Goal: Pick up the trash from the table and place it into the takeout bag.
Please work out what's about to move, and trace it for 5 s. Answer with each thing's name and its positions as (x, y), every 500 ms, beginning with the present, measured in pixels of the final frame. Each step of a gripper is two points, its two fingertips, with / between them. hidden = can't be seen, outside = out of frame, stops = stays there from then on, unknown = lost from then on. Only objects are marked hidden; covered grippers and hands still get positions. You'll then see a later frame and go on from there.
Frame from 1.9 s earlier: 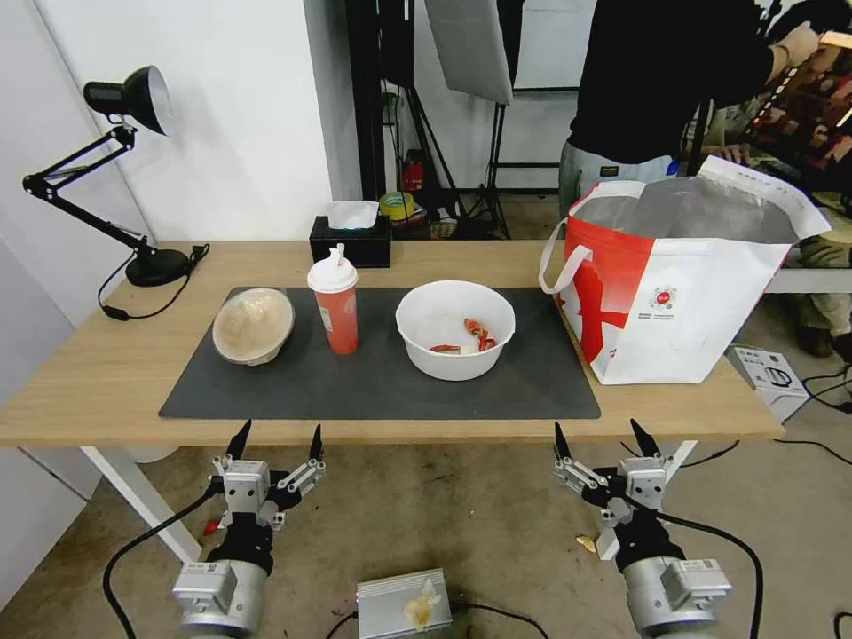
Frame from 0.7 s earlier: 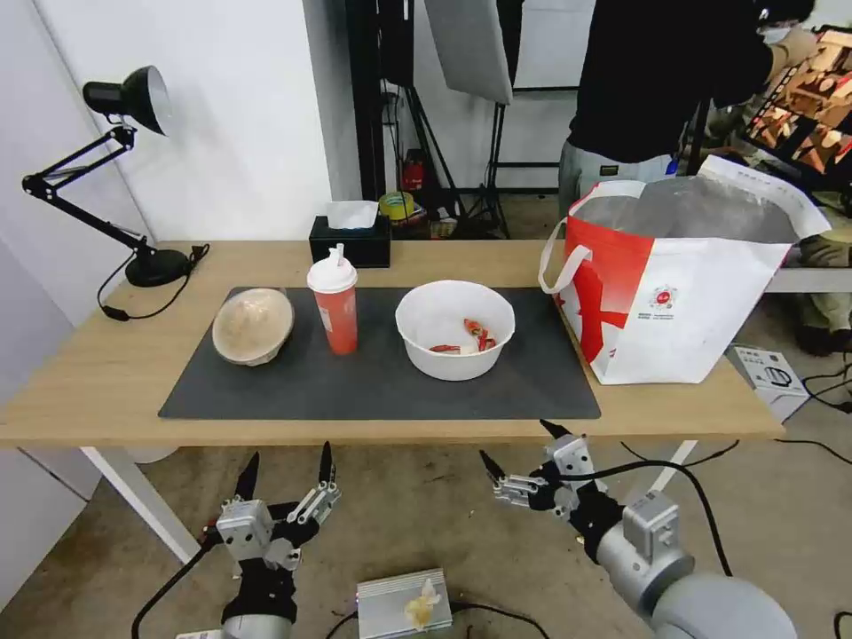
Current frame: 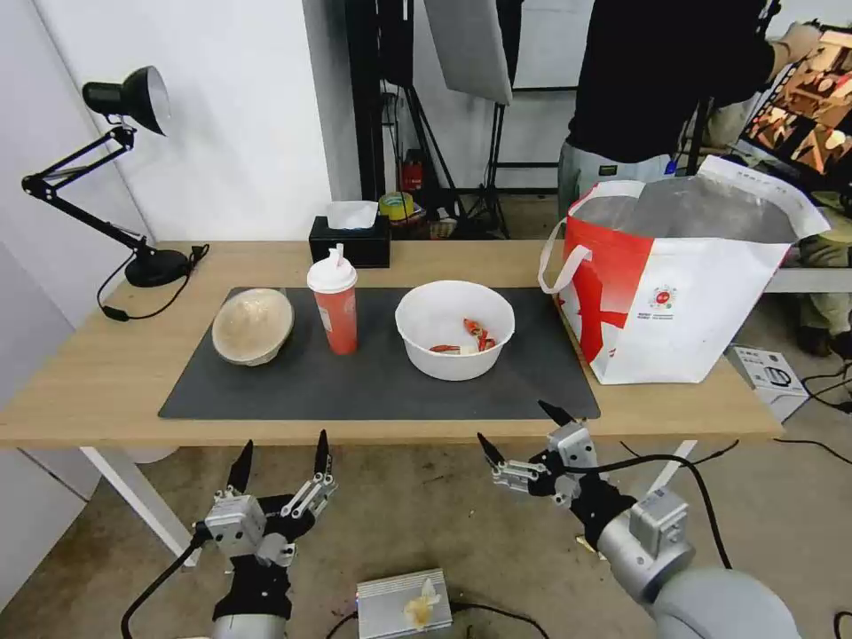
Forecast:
robot's right gripper: (541, 405)/(480, 436) (557, 326)/(496, 361) (538, 300)/(485, 343) (519, 261)/(478, 311) (503, 256)/(470, 309) (493, 251)/(467, 306) (488, 259)/(467, 313) (476, 276)/(464, 332) (469, 296)/(464, 353) (463, 306)/(461, 361) (460, 316)/(458, 367)

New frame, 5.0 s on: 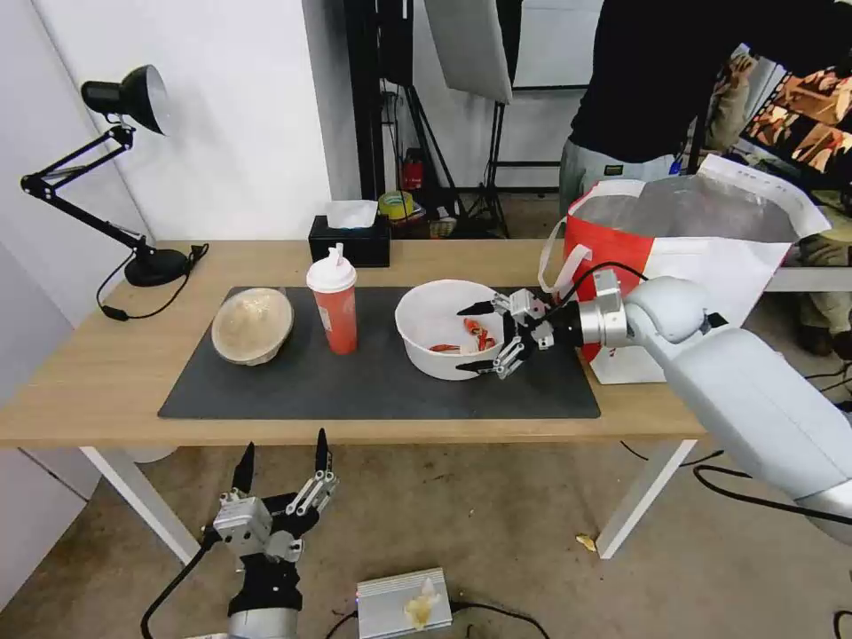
robot's right gripper: (460, 316)/(458, 367) (459, 316)/(459, 364) (458, 319)/(460, 366) (457, 327)/(460, 374) (458, 329)/(460, 374) (451, 329)/(454, 374) (453, 334)/(456, 377) (453, 349)/(455, 370) (452, 361)/(452, 362) stops

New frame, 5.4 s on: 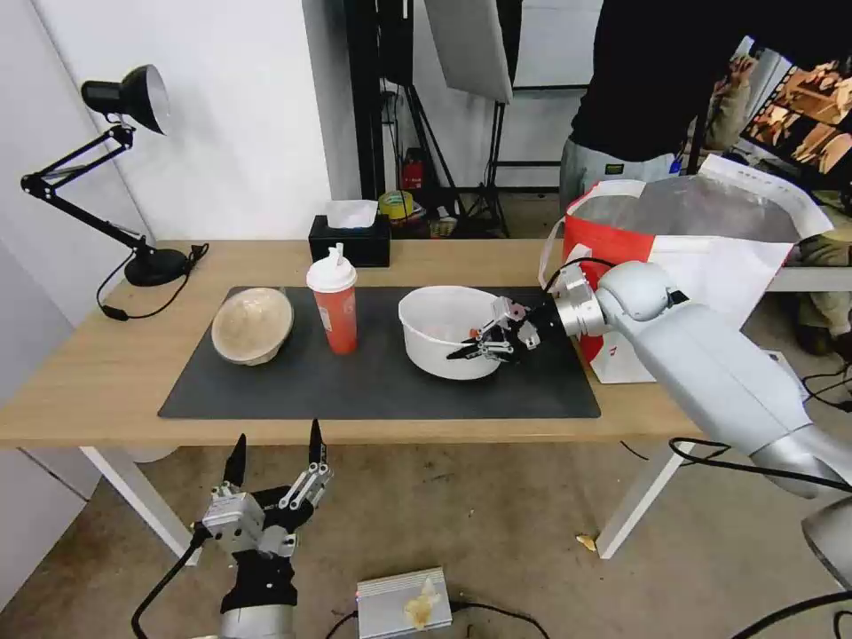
white plastic bowl with food scraps: (455, 332) (452, 326) (449, 321) (446, 316) (448, 299) (453, 282) (457, 261) (460, 239) (468, 208) (483, 185) (507, 172)
robot's right gripper: (450, 356)/(450, 356) (446, 346)/(446, 346) (446, 345)/(446, 346) (444, 343)/(444, 343) (446, 328)/(446, 328) (450, 307)/(450, 307) (455, 277)/(455, 277) (456, 262)/(456, 262) (460, 228)/(460, 228) (478, 205)/(478, 205) (500, 186)/(500, 186)

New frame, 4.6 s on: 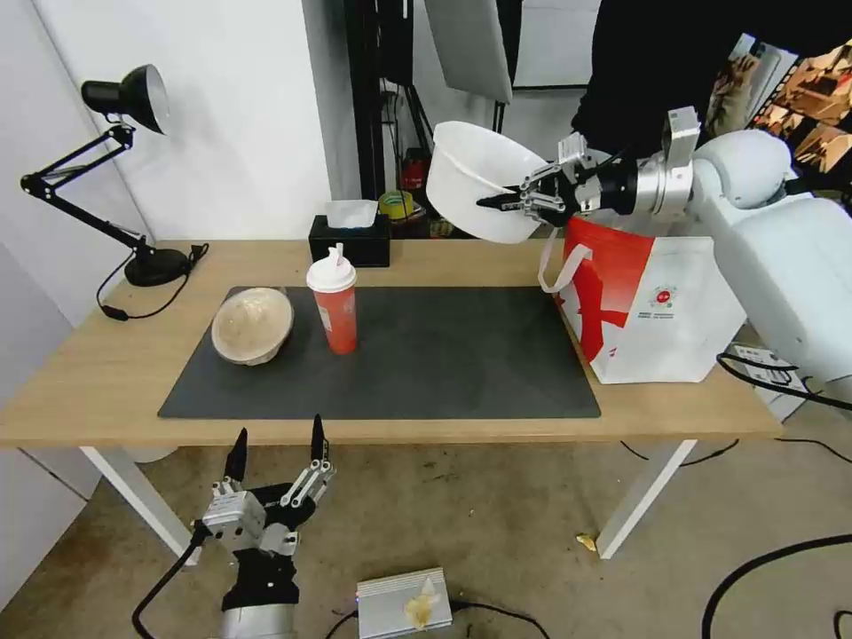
white plastic bowl with food scraps: (486, 181) (513, 170) (541, 161) (558, 158) (580, 157) (596, 161) (609, 167) (618, 170) (625, 176) (626, 187) (623, 197)
robot's right gripper: (482, 200)/(482, 201) (505, 184)/(505, 184) (536, 178)/(536, 179) (553, 175)/(553, 175) (574, 170)/(574, 170) (589, 175)/(589, 175) (600, 181)/(600, 181) (611, 180)/(611, 180) (620, 179)/(620, 179) (615, 199)/(614, 199) (614, 214)/(613, 214)

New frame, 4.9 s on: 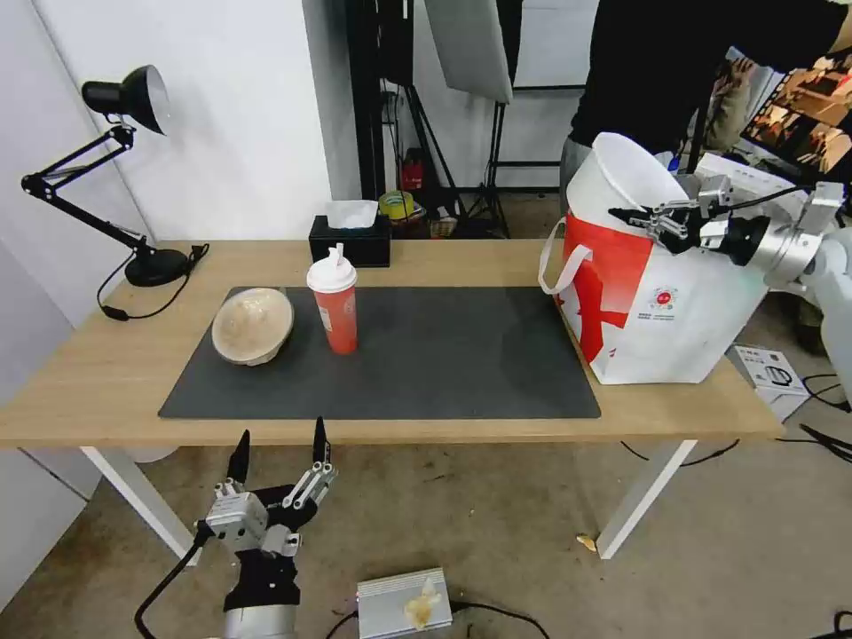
robot's left gripper: (246, 437)/(321, 422) (247, 437)/(322, 422) (246, 437)/(321, 421) (245, 438)/(321, 422) (243, 438)/(319, 422) (242, 437)/(318, 421) (238, 437)/(314, 420) (231, 437)/(308, 420) stops
robot's right gripper: (614, 211)/(614, 211) (617, 212)/(613, 218) (635, 195)/(617, 222) (644, 186)/(619, 225) (642, 184)/(615, 223) (658, 130)/(612, 166) (637, 160)/(581, 185) (655, 195)/(583, 204) (658, 267)/(580, 267) (627, 340)/(550, 345) (627, 387)/(549, 393)

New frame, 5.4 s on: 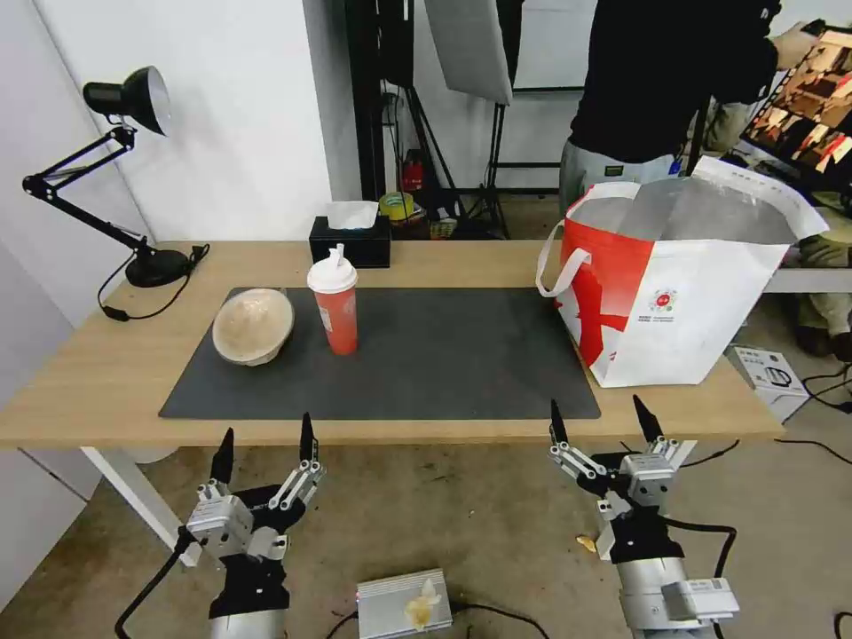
robot's right gripper: (634, 396)/(555, 401) (639, 397)/(559, 401) (604, 364)/(530, 376) (530, 337)/(468, 375) (468, 353)/(422, 409) (435, 327)/(389, 383) (413, 312)/(367, 361) (408, 302)/(357, 340) (403, 298)/(352, 329) (396, 298)/(346, 328) (390, 295)/(341, 324)

